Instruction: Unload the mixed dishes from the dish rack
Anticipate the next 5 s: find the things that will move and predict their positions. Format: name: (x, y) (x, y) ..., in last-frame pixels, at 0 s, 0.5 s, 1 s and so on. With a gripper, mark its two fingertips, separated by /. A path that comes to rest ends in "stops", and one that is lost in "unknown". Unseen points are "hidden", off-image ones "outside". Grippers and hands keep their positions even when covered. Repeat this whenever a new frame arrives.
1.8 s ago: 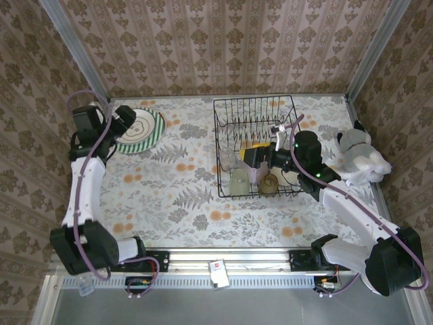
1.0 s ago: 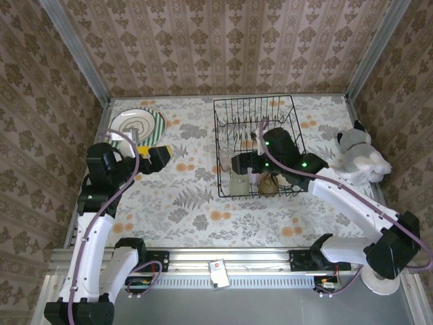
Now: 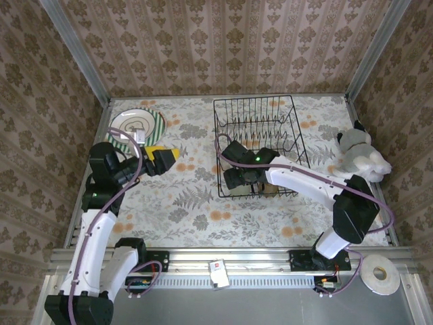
pale green tumbler: (239, 183) (239, 183) (239, 182) (241, 174) (245, 159) (239, 153) (236, 151) (235, 149) (234, 148) (233, 147) (226, 140)
robot's left gripper: (164, 148)/(177, 151) (171, 157)/(182, 158) (171, 158)/(183, 159) (173, 160)/(184, 161) (191, 165)/(199, 165) (211, 160)/(216, 159) (225, 154)/(225, 154) (224, 151)/(223, 152) (224, 150)/(224, 150) (224, 149)/(224, 149) (218, 143)/(218, 143)
robot's right gripper: (233, 180)/(252, 173) (234, 181)/(249, 176) (234, 179)/(249, 175) (238, 167)/(253, 164) (247, 151)/(260, 153) (247, 145)/(256, 150) (245, 143)/(251, 148) (242, 142)/(247, 147) (242, 140)/(246, 145) (241, 139)/(245, 145) (241, 142)/(249, 148)

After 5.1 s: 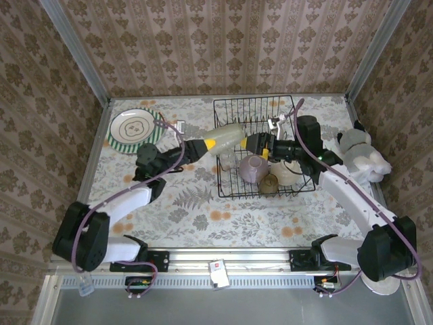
pale green tumbler: (225, 139) (194, 137) (173, 147) hidden (173, 134) (171, 132) stops
robot's left gripper: (214, 142)/(214, 142) (191, 143)/(191, 143) (175, 150)/(175, 150) (171, 146)/(171, 146) (178, 134)/(178, 134) (179, 130)/(179, 130) (176, 130)/(177, 130) (176, 132)/(176, 132) (175, 130)/(179, 132) (171, 128)/(185, 132) (162, 116)/(185, 123)
robot's right gripper: (241, 144)/(252, 150) (244, 147)/(260, 148) (239, 153)/(258, 149) (236, 163)/(255, 155) (237, 165)/(257, 155) (236, 166)/(256, 156) (235, 168)/(255, 157) stops

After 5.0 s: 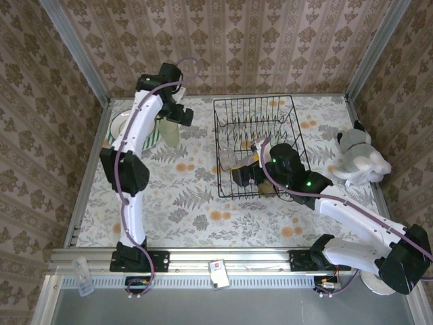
robot's left gripper: (162, 116)/(185, 123) (151, 124)/(177, 129) (144, 150)/(169, 153) (149, 154)/(171, 155) (150, 154)/(172, 155) (150, 155)/(172, 155) (152, 154)/(173, 155) (167, 153)/(182, 156) (172, 153)/(185, 157) stops
robot's right gripper: (233, 169)/(253, 158) (233, 171)/(253, 160) (225, 162)/(246, 153) (219, 159)/(240, 150) (222, 158)/(243, 150) (229, 152)/(250, 147) (235, 147)/(256, 144) (229, 146)/(252, 142) (228, 149)/(248, 146) (227, 151)/(244, 147) (229, 150)/(241, 147)

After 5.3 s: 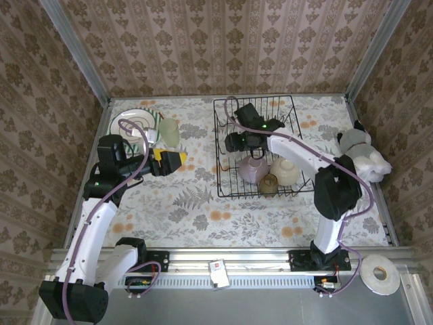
clear drinking glass: (231, 148) (239, 142) (243, 145) (240, 145) (239, 145) (238, 143) (238, 143) (235, 141) (221, 133) (201, 138) (181, 146)
robot's left gripper: (172, 152)/(185, 155) (181, 156)/(192, 157) (209, 155)/(217, 156) (223, 150)/(227, 150) (230, 143)/(229, 144) (232, 143)/(231, 143) (233, 143)/(233, 143) (232, 142)/(232, 142) (218, 136)/(218, 136) (191, 140)/(191, 140) (167, 155)/(167, 155)
robot's right gripper: (231, 145)/(243, 143) (241, 139)/(252, 139) (251, 143)/(257, 146) (248, 139)/(251, 142) (246, 139)/(249, 142) (246, 138)/(248, 140) (247, 137)/(248, 140) (245, 140)/(247, 143) (245, 145)/(250, 145) (241, 152)/(249, 150) (239, 155)/(248, 153)

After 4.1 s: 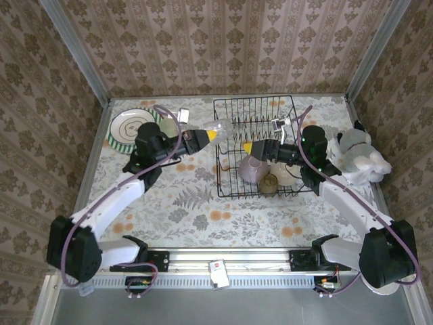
clear drinking glass: (218, 131) (197, 139) (177, 147) (160, 153) (158, 151) stops
robot's left gripper: (215, 134)/(215, 134) (187, 144)/(187, 144) (165, 157)/(165, 157) (163, 158)/(163, 158) (161, 153)/(161, 153) (160, 153)/(160, 153) (160, 152)/(163, 153) (156, 150)/(165, 151) (144, 143)/(168, 144) (133, 147)/(160, 148) (147, 160)/(170, 164)
robot's right gripper: (244, 146)/(250, 146) (241, 152)/(249, 151) (239, 155)/(248, 154) (238, 156)/(247, 154) (237, 157)/(247, 155) (237, 158)/(246, 155) (237, 158)/(246, 155) (236, 158)/(246, 156) (235, 160)/(246, 157) (234, 163)/(244, 157) (232, 172)/(240, 159)

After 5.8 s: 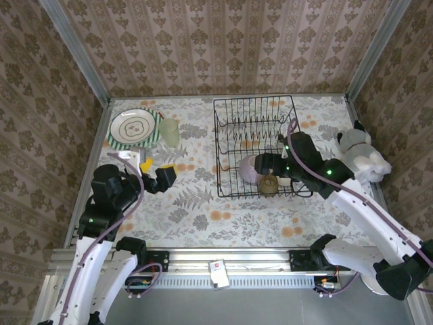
amber drinking glass: (269, 185) (269, 185) (267, 185) (265, 184) (264, 184) (256, 170) (247, 154) (239, 145) (236, 144) (234, 142) (233, 141)
robot's left gripper: (153, 160)/(174, 165) (157, 157)/(175, 159) (162, 156)/(178, 161) (164, 155)/(179, 160) (165, 156)/(180, 159) (169, 156)/(183, 156) (192, 155)/(202, 154) (213, 148)/(218, 148) (225, 142)/(226, 143) (228, 141)/(228, 141) (229, 138)/(228, 138)
robot's right gripper: (259, 162)/(281, 163) (258, 177)/(281, 176) (260, 183)/(281, 182) (262, 185)/(279, 183) (261, 184)/(273, 183) (256, 169)/(268, 168) (250, 150)/(260, 152) (245, 144)/(252, 147) (243, 143)/(248, 147) (242, 141)/(246, 144) (241, 139)/(244, 142)

